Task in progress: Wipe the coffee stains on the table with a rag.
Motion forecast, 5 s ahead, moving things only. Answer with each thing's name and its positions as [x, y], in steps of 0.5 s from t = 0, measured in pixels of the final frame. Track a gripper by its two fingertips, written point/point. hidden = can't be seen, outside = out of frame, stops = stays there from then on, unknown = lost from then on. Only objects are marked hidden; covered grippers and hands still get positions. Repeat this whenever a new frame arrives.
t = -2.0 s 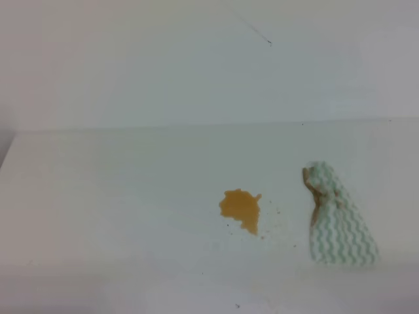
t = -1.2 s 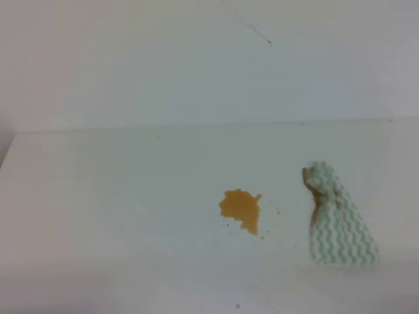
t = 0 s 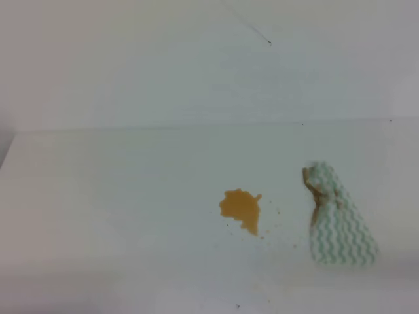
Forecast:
green and white wavy-striped rag: [338, 218] [338, 218] [338, 218] [338, 218] [338, 218] [338, 218] [338, 218] [331, 213] [291, 197] [247, 219] [263, 207]
robot's right gripper: outside outside outside outside [397, 190]/outside [340, 209]/[380, 200] [325, 207]/[353, 200] [330, 206]/[337, 205] [283, 160]/[283, 159] [242, 196]/[243, 196] [276, 200]/[277, 200]

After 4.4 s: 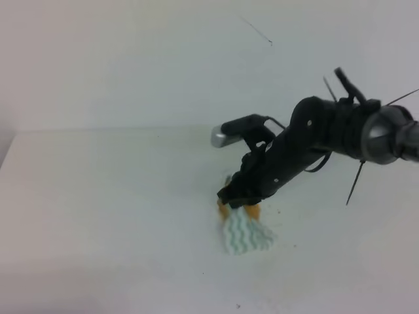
green and white wavy-striped rag: [244, 221] [262, 208] [267, 205] [273, 201] [278, 198] [243, 218] [266, 201] [255, 217] [266, 179] [354, 154] [336, 192]
robot's right gripper: [241, 189]/[242, 188] [272, 201]/[273, 201] [247, 194]/[247, 194] [243, 182]/[244, 181] [287, 184]/[287, 184] [235, 199]/[235, 198] [273, 184]/[274, 184] [248, 202]/[248, 202] [276, 144]/[277, 144] [347, 125]/[348, 125] [344, 170]/[344, 170]

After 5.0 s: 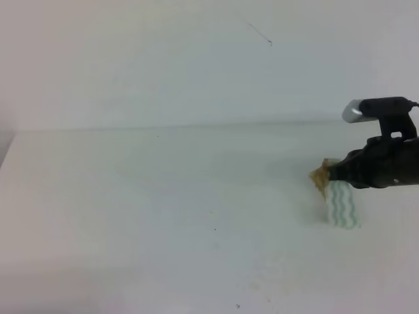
green and white wavy-striped rag: [336, 192] [328, 202] [322, 208] stops
robot's right gripper: [344, 170]/[344, 170] [323, 181]/[344, 176] [326, 125]/[360, 110] outside outside outside outside outside outside outside outside

